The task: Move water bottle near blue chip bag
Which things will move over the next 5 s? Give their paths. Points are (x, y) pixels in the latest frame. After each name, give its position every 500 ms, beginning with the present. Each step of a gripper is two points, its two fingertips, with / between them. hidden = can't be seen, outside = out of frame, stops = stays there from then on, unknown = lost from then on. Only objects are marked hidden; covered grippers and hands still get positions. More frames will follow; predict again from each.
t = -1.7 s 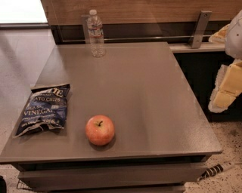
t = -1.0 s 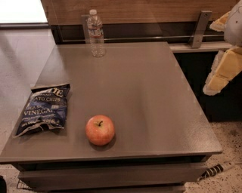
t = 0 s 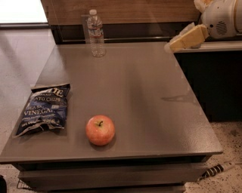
robot gripper with yellow fingers: (167, 49)/(195, 2) (153, 40)/(182, 1) (140, 32)/(170, 0) (124, 27)/(153, 0) (109, 29)/(140, 4) (99, 32)/(132, 10) (97, 35)/(126, 13) (93, 36)/(122, 14) (89, 36)/(116, 16) (86, 35)/(113, 17) (84, 33)/(109, 17)

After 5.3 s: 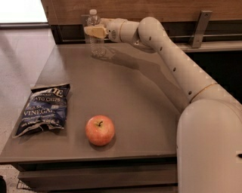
clear plastic water bottle: (96, 35) (95, 35) (93, 35) (94, 33) (98, 28) (103, 28) (105, 33) (100, 46) (90, 63) (83, 75) (82, 79)
robot gripper with yellow fingers: (85, 30)/(100, 20) (86, 29)/(95, 22) (85, 29)/(93, 22) (86, 26)/(94, 19) (89, 21)/(98, 14) (93, 21)/(102, 12) (94, 26)/(103, 17) (88, 40)/(98, 29) (77, 57)/(88, 45) (69, 70)/(82, 57) (69, 75)/(81, 61)

